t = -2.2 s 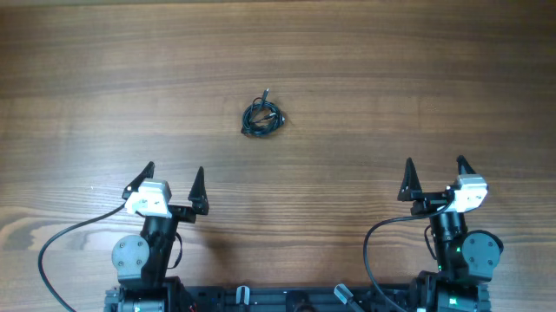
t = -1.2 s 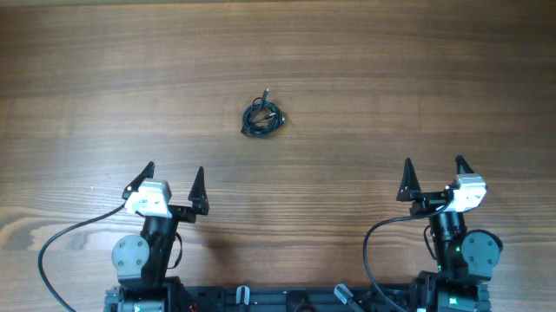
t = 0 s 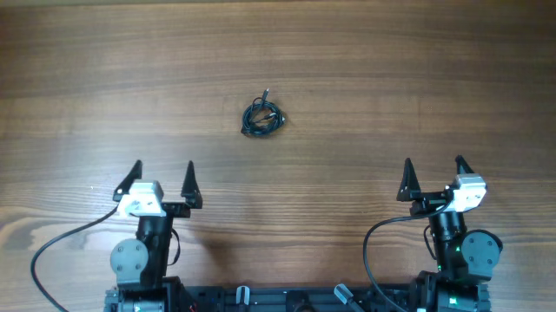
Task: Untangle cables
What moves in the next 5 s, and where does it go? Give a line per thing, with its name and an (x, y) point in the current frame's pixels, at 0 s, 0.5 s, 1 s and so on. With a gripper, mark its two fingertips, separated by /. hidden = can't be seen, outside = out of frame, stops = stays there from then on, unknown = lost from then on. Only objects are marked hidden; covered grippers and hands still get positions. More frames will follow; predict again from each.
coiled black cable bundle: (262, 117) (262, 117) (262, 117) (262, 117) (262, 117) (262, 117) (262, 117) (262, 117) (262, 117) (260, 120) (250, 136)
robot's left gripper: (141, 161)/(189, 162) (132, 149)/(182, 158) (135, 134)/(168, 141) (136, 65)/(165, 54) (158, 41)/(187, 31) (192, 60)/(217, 49) (202, 107)/(231, 91) (212, 100)/(239, 91) (240, 97)/(253, 97) (246, 110)/(251, 110) (240, 130)/(240, 130)

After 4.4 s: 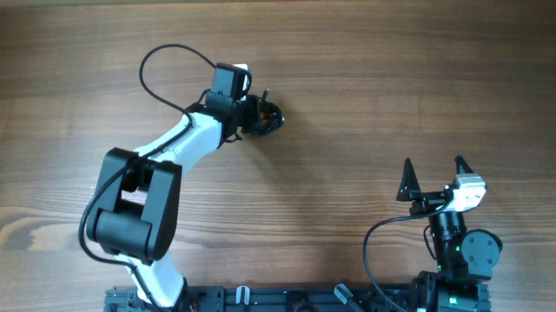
coiled black cable bundle: (262, 117) (252, 133) (243, 147) (239, 155) (239, 155) (239, 155) (241, 155) (247, 149) (253, 143) (261, 148) (268, 153)
robot's left gripper: (244, 107)/(254, 107) (244, 122)/(244, 122) (217, 136)/(237, 135) (218, 147)/(235, 145) (213, 161)/(228, 158) (214, 158)/(227, 157) (224, 159)/(225, 159) (220, 129)/(221, 129) (233, 136)/(234, 137) (244, 139)/(244, 139) (259, 138)/(259, 138)
robot's right gripper: (408, 160)/(456, 157) (408, 160)/(456, 157) (408, 160)/(456, 157) (408, 160)/(456, 157) (408, 160)/(456, 157) (408, 160)/(456, 157) (408, 160)/(456, 157) (408, 160)/(456, 157) (389, 167)/(399, 170) (381, 160)/(392, 161) (302, 148)/(310, 139)

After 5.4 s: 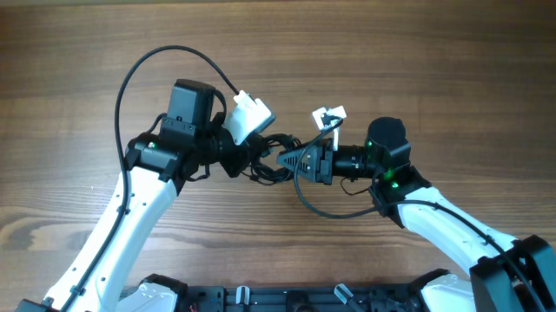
coiled black cable bundle: (274, 159) (288, 133) (290, 132) (290, 135) (292, 134) (289, 129) (286, 142) (280, 154) (284, 167) (286, 176) (281, 181)
robot's left gripper: (263, 142)/(265, 143) (227, 121)/(263, 129) (257, 139)/(278, 130) (267, 127)/(267, 127) (281, 141)/(281, 141) (286, 148)/(286, 148) (286, 152)/(287, 152) (263, 124)/(287, 121) (232, 141)/(248, 145) (268, 155)/(276, 176) (282, 176)/(282, 177)
robot's right gripper: (279, 158)/(281, 156) (288, 132)/(289, 132) (290, 130)/(290, 130) (291, 135)/(291, 135) (291, 134)/(292, 134) (288, 129)/(289, 129) (285, 145)/(285, 145) (279, 160)/(280, 159) (293, 161)/(293, 161) (294, 188)/(294, 187) (290, 190)/(289, 189)

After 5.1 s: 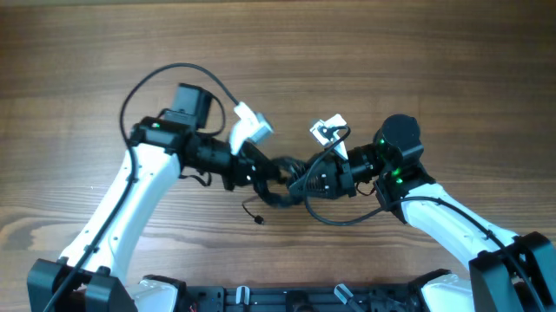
coiled black cable bundle: (281, 182) (234, 127) (241, 125) (253, 127) (264, 129) (276, 131) (274, 129) (244, 111) (254, 122) (256, 124) (265, 128)
robot's left gripper: (278, 172)/(278, 173) (221, 128)/(222, 127) (237, 145)/(238, 144) (242, 134)/(243, 134) (272, 144)/(273, 144) (275, 141)/(275, 141) (265, 128)/(265, 128) (240, 121)/(240, 120) (253, 133)/(253, 132) (260, 136)/(260, 135) (243, 120)/(243, 116)
robot's right gripper: (291, 191)/(288, 186) (243, 178)/(260, 162) (243, 166)/(253, 160) (281, 134)/(281, 134) (285, 119)/(285, 119) (286, 124)/(286, 124) (266, 136)/(300, 123) (264, 156)/(293, 144) (258, 135)/(268, 129) (270, 147)/(270, 146) (281, 173)/(300, 170)

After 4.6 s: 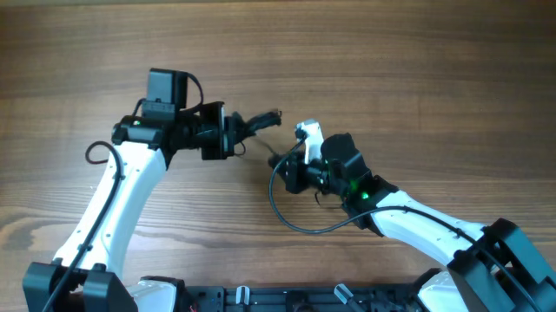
coiled black cable bundle: (256, 125) (268, 130) (280, 135) (292, 140) (297, 129) (298, 126) (292, 142) (288, 170) (290, 175) stops
robot's left gripper: (254, 131)/(254, 130) (243, 119)/(243, 117) (279, 139)/(279, 139) (259, 129)/(277, 129) (263, 140)/(272, 133) (270, 146)/(273, 144) (258, 142)/(260, 141) (270, 159)/(274, 163) (255, 139)/(262, 146) (278, 155)/(283, 162) (284, 165)/(287, 168)
robot's right gripper: (271, 164)/(272, 164) (295, 156)/(321, 157) (295, 147)/(304, 143) (297, 143)/(297, 143) (301, 131)/(302, 130) (300, 130)/(301, 130) (297, 147)/(297, 146) (295, 175)/(295, 174) stops

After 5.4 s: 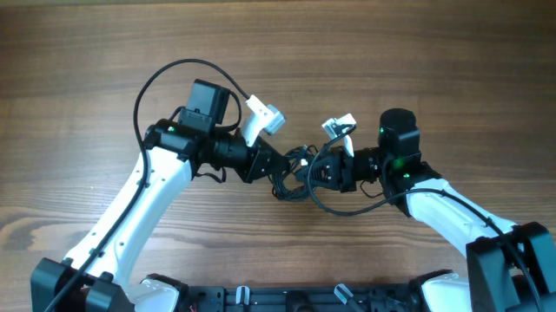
coiled black cable bundle: (293, 174) (262, 140) (262, 137) (272, 145) (270, 145) (272, 141) (275, 134) (275, 128) (265, 128) (248, 133) (248, 133)
robot's left gripper: (288, 164)/(288, 165) (243, 137)/(243, 137) (251, 146)/(251, 145) (267, 151)/(267, 151) (255, 145)/(255, 145) (262, 147)/(262, 147) (270, 146)/(270, 146) (268, 143)/(268, 143) (264, 154)/(264, 153) (234, 141)/(234, 141) (249, 148)/(249, 147)
robot's right gripper: (297, 177)/(297, 175) (284, 160)/(295, 159) (264, 153)/(272, 154) (307, 148)/(311, 150) (281, 153)/(295, 155) (271, 152)/(282, 156) (273, 141)/(282, 147) (273, 136)/(283, 141) (297, 116)/(313, 122) (285, 151)/(299, 147) (280, 141)/(301, 140)

